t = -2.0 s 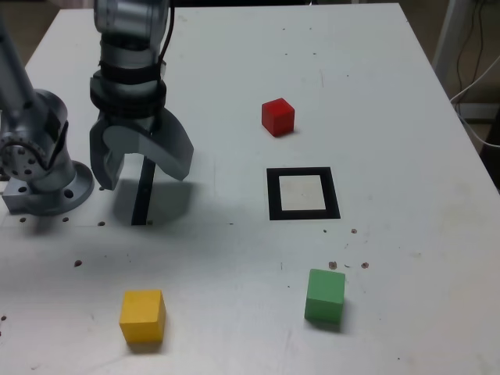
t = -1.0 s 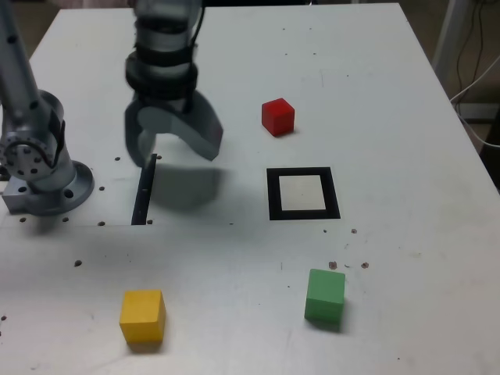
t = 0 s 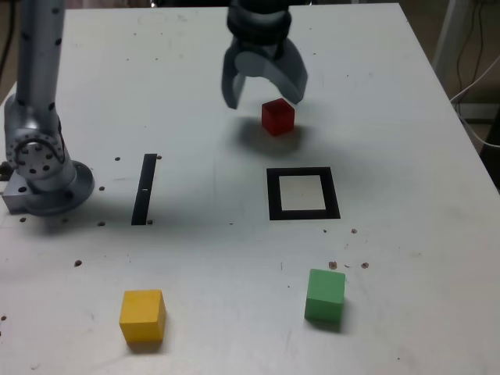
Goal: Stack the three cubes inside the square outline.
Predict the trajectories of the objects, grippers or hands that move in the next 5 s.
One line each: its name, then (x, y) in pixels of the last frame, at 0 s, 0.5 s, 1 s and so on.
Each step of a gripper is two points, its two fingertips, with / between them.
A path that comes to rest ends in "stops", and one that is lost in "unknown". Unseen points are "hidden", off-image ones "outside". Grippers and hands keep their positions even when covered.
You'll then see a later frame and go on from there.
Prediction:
red cube: (278, 117) (278, 117) (278, 117) (278, 117) (278, 117) (276, 117) (272, 116) (271, 116) (279, 133) (288, 156) (292, 176)
gripper: (297, 116)/(240, 100) (303, 113)/(249, 92) (293, 121)/(250, 87) (302, 131)/(260, 96) (295, 137)/(260, 109) (287, 130)/(266, 114) (287, 128)/(266, 113) (289, 122)/(266, 108) (301, 144)/(273, 131) (310, 163)/(278, 158) (309, 182)/(278, 176)

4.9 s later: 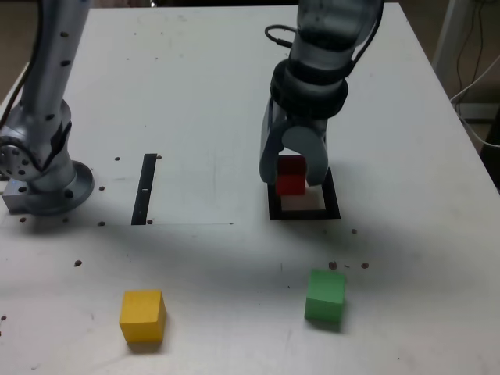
red cube: (291, 175) (296, 181) (298, 184) stops
yellow cube: (143, 316) (143, 316) (143, 316) (143, 316) (143, 316) (143, 316) (143, 316) (143, 316) (143, 316) (144, 320) (155, 277)
gripper: (308, 181)/(278, 175) (342, 191)/(280, 178) (338, 180)/(271, 169) (268, 170)/(198, 156) (210, 212)/(132, 191) (183, 251)/(101, 226) (171, 302)/(83, 280) (178, 341)/(100, 318) (159, 342)/(122, 331) (159, 340)/(129, 332) (163, 317)/(133, 309)

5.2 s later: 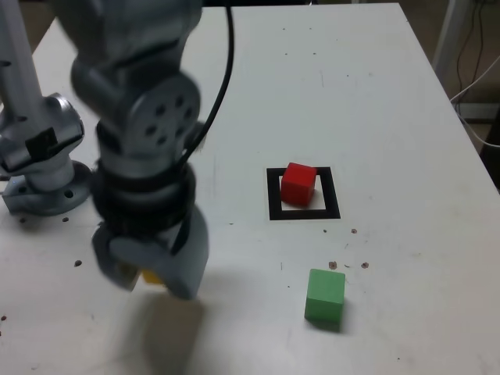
yellow cube: (160, 260) (233, 184) (283, 158) (301, 155) (300, 160) (299, 163) (300, 166) (300, 166) (300, 166) hidden hidden
gripper: (179, 283)/(149, 275) (250, 204)/(221, 196) (297, 180)/(271, 170) (312, 175)/(288, 165) (312, 184)/(288, 173) (345, 198)/(279, 169) (345, 193)/(279, 164) (348, 176)/(274, 151) (342, 227)/(262, 194) (346, 293)/(258, 257) (349, 317)/(270, 282)

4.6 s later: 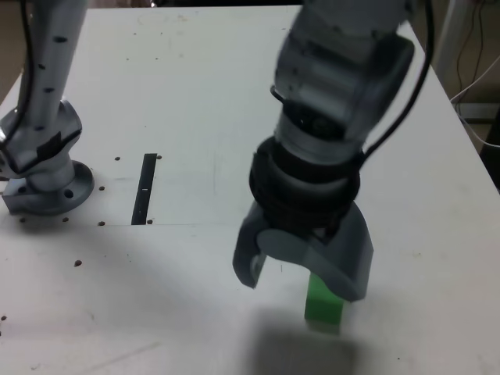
green cube: (325, 296) (322, 294) (318, 292) (315, 291) (303, 288) (282, 243) (263, 163) (269, 132) (286, 136) (303, 141) (309, 142)
gripper: (348, 303)/(260, 267) (349, 317)/(272, 284) (345, 323)/(279, 293) (309, 304)/(281, 292) (310, 304)/(282, 292) (296, 270)/(268, 257) (273, 168)/(244, 158) (290, 145)/(263, 135) (308, 149)/(283, 138) (358, 169)/(287, 139) (353, 156)/(282, 127)

